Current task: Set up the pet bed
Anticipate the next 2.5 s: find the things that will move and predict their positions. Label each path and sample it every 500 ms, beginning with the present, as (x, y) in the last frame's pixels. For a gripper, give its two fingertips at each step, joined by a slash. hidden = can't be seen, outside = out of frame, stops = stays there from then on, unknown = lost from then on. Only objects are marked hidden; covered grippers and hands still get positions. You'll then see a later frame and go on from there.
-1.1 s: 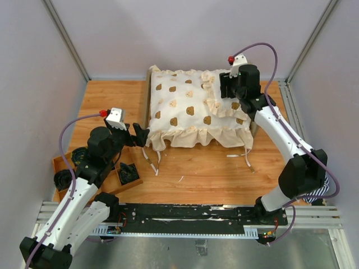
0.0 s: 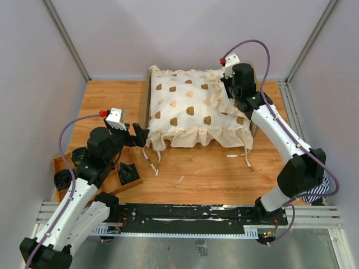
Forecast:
robot's left gripper: (130, 125)/(149, 129) (130, 125)/(149, 129) (131, 125)/(149, 129) (131, 127)/(149, 130) (126, 120)/(145, 121) (123, 119)/(141, 123)
robot's right gripper: (231, 85)/(231, 85) (234, 85)/(235, 85) (226, 88)/(238, 83) (224, 97)/(231, 94) (228, 104)/(242, 99) (236, 132)/(250, 128)

